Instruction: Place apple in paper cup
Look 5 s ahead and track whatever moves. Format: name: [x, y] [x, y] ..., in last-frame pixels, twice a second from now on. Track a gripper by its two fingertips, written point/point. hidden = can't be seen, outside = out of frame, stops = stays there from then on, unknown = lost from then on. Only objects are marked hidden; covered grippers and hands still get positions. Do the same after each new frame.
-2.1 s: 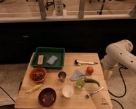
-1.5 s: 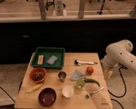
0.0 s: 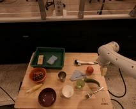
robot's right gripper: [103, 75]/[97, 62] [103, 74]/[97, 62] [102, 73]/[96, 61] [101, 73]/[94, 61] [99, 73]/[93, 62] [98, 73]/[91, 62] [98, 73]/[91, 62] [98, 73]/[89, 63] [97, 73]/[88, 63] [97, 73]/[88, 64] [96, 73]/[87, 64]

